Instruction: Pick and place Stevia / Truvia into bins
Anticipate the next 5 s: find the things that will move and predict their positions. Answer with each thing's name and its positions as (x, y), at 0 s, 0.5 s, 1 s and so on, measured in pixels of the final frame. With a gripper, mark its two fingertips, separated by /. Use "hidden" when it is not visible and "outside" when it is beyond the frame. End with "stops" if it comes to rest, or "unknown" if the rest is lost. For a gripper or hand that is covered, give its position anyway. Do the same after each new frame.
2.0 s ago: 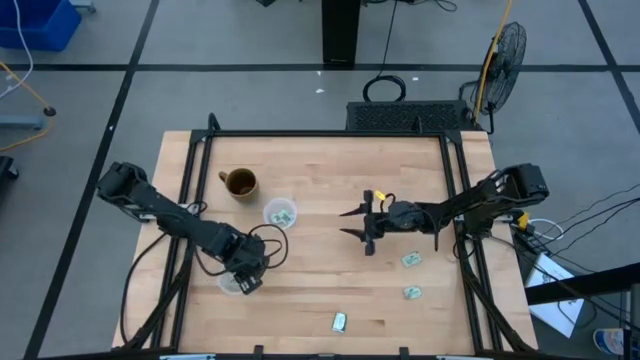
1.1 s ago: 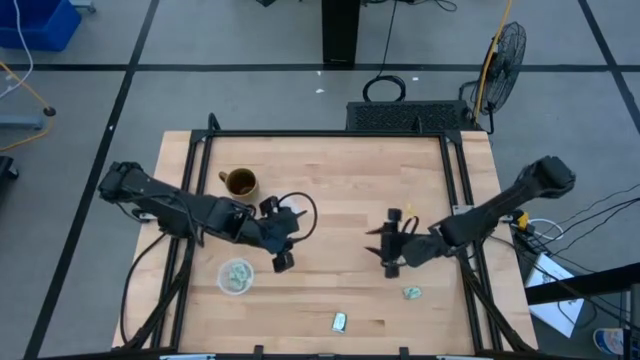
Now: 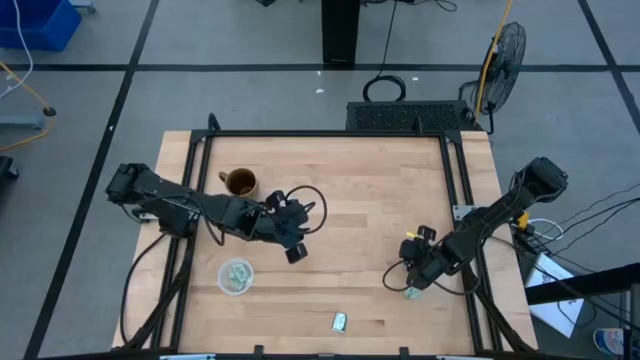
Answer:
robot's left gripper: (306, 219)/(310, 228) (307, 217)/(311, 225) (319, 229)/(323, 236) (364, 243)/(364, 253) (363, 230)/(364, 239) (367, 238)/(367, 248) (364, 241)/(364, 250) (364, 237)/(364, 247) (367, 241)/(367, 250) (370, 239)/(371, 249) (369, 241)/(369, 243)
robot's right gripper: (404, 262)/(407, 253) (410, 251)/(410, 248) (378, 251)/(378, 251) (363, 238)/(363, 238) (361, 238)/(361, 238) (361, 245)/(361, 245) (360, 240)/(360, 240) stops

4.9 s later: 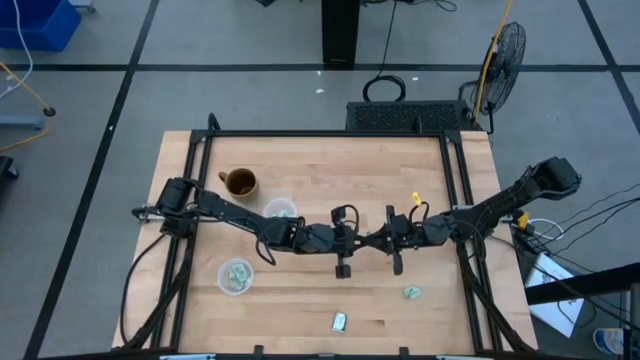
green sweetener packet: (358, 241) (359, 240) hidden hidden hidden hidden hidden (236, 280) (236, 280) hidden hidden
white and green sweetener packet: (339, 322) (339, 322) (339, 322) (339, 322) (339, 322) (339, 322) (339, 322) (339, 322) (334, 322) (317, 288) (305, 263)
robot's left gripper: (369, 241)/(370, 244) (367, 242)/(368, 243) (334, 251)/(335, 253) (260, 275)/(261, 277) (237, 281)/(238, 283) (231, 275)/(238, 283) (271, 248)/(277, 258) (279, 242)/(285, 252) (284, 248)/(290, 258) (281, 254)/(287, 264) (267, 219)/(273, 229)
robot's right gripper: (360, 240)/(360, 239) (360, 245)/(360, 239) (361, 247)/(359, 233) (361, 246)/(360, 233) (360, 245)/(359, 231) (363, 261)/(359, 246) (348, 301)/(344, 287) (341, 322)/(337, 309) (335, 316)/(333, 305) (318, 285)/(318, 285) (298, 199)/(298, 199)

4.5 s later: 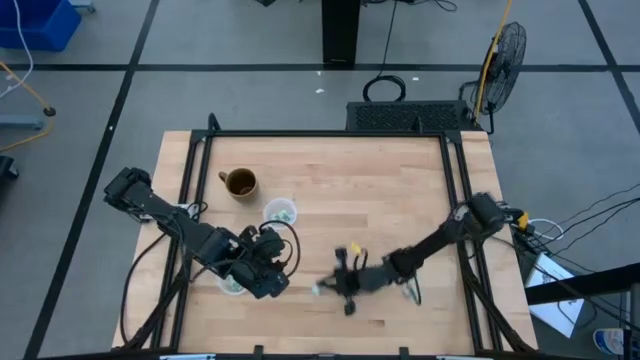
white and green sweetener packet: (317, 288) (305, 263) (293, 238) (283, 218) (283, 218) (283, 218) hidden hidden hidden (283, 218) (283, 218)
green sweetener packet: (412, 293) (412, 293) (412, 293) (412, 293) (412, 293) (412, 293) (411, 293) (410, 292) (403, 286) (368, 263) (306, 262)
robot's left gripper: (281, 254)/(287, 264) (267, 219)/(273, 229) (264, 210)/(270, 221) (264, 210)/(270, 221) (265, 209)/(271, 220) (274, 205)/(280, 215) (295, 221)/(299, 232) (295, 220)/(299, 231) (294, 219)/(298, 230) (287, 197)/(293, 207) (266, 167)/(273, 176)
robot's right gripper: (318, 285)/(318, 285) (298, 199)/(298, 199) (281, 209)/(282, 208) (281, 210)/(282, 202) (321, 228)/(320, 220) (381, 265)/(380, 258) (407, 286)/(405, 279) (414, 296)/(410, 289) (408, 286)/(406, 281) (374, 262)/(374, 261) (306, 259)/(306, 259)

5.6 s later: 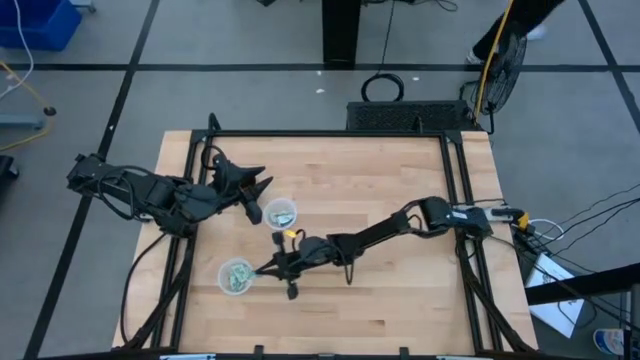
green sweetener packet: (252, 274) (251, 275) (268, 288) hidden hidden hidden hidden hidden hidden hidden (239, 273)
robot's left gripper: (266, 167)/(273, 176) (266, 167)/(273, 176) (265, 163)/(273, 172) (262, 211)/(265, 221) (274, 267)/(275, 277) (269, 282)/(269, 293) (273, 279)/(273, 280) (251, 259)/(251, 260) (239, 271)/(240, 275) (241, 272)/(244, 277) (245, 239)/(246, 245)
robot's right gripper: (257, 271)/(257, 271) (248, 265)/(247, 264) (245, 271)/(243, 261) (284, 267)/(281, 258) (355, 252)/(353, 244) (362, 251)/(360, 243) (362, 250)/(359, 242) (362, 250)/(359, 242) (362, 250)/(359, 242) (362, 251)/(359, 243) (378, 244)/(375, 237)

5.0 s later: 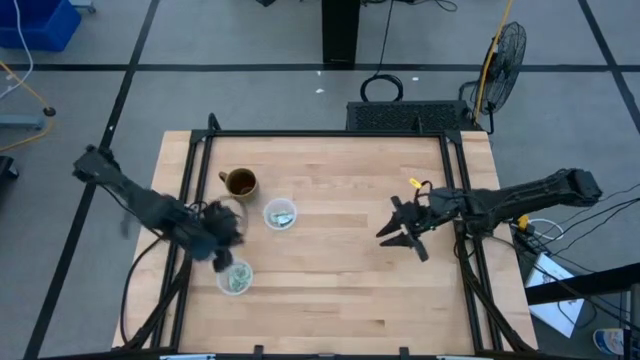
robot's left gripper: (245, 239)/(246, 245) (229, 211)/(230, 217) (242, 223)/(240, 229) (246, 225)/(244, 231) (249, 231)/(248, 237) stops
robot's right gripper: (378, 244)/(375, 237) (394, 237)/(391, 230) (399, 233)/(396, 226) (395, 223)/(393, 216) stops

